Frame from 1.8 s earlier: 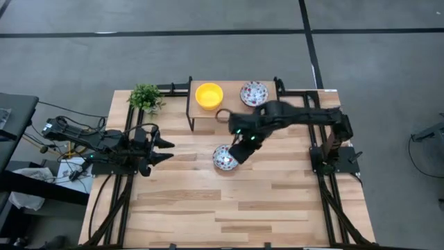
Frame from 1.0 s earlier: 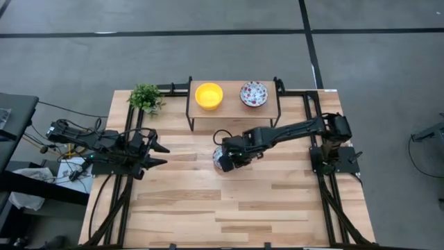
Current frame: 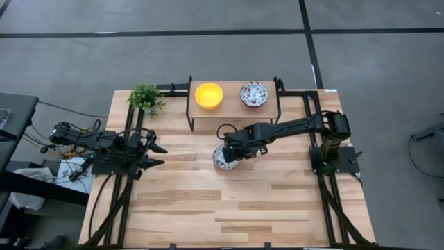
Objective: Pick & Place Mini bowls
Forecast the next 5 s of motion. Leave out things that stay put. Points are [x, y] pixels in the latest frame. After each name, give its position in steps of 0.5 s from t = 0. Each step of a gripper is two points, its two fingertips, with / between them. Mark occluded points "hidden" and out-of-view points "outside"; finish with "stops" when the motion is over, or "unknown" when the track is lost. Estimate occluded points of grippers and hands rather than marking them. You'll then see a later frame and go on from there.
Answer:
floral patterned mini bowl: [225, 158] [225, 158] [225, 158] [225, 158] [242, 164] [258, 139] [253, 99] [253, 85] [255, 90] stops
robot's right gripper: [238, 158]/[243, 157] [236, 159]/[240, 158] [235, 159]/[238, 159] [237, 159]/[237, 159] [246, 164]/[246, 164] [272, 137]/[273, 137] [262, 96]/[262, 96] [261, 82]/[261, 82] [264, 89]/[264, 89] stops

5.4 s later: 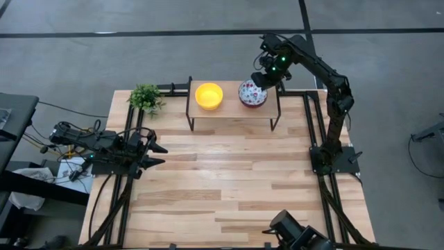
robot's right gripper: [262, 90]/[262, 90] [263, 90]/[263, 90] [265, 90]/[267, 90] [266, 86]/[269, 86] [265, 85]/[266, 85] [266, 91]/[266, 91] [258, 86]/[258, 86] [252, 102]/[252, 102] stops

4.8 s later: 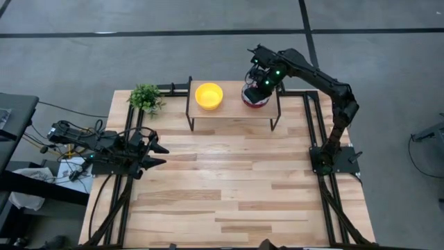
robot's left gripper: [170, 153]/[167, 162] [170, 153]/[166, 161] [170, 153]/[166, 161] [170, 153]/[166, 161] [170, 153]/[166, 161] [168, 158]/[163, 167] [169, 153]/[165, 162] [172, 148]/[169, 156] [173, 142]/[172, 150] [173, 140]/[172, 148] [171, 137]/[171, 145]
robot's right gripper: [252, 103]/[252, 103] [254, 96]/[254, 96] [261, 86]/[261, 86] [265, 84]/[265, 84] [265, 84]/[265, 84] [271, 79]/[271, 79] [292, 101]/[292, 101] [296, 121]/[296, 121] [287, 126]/[287, 126] [282, 130]/[282, 130] [280, 132]/[280, 132]

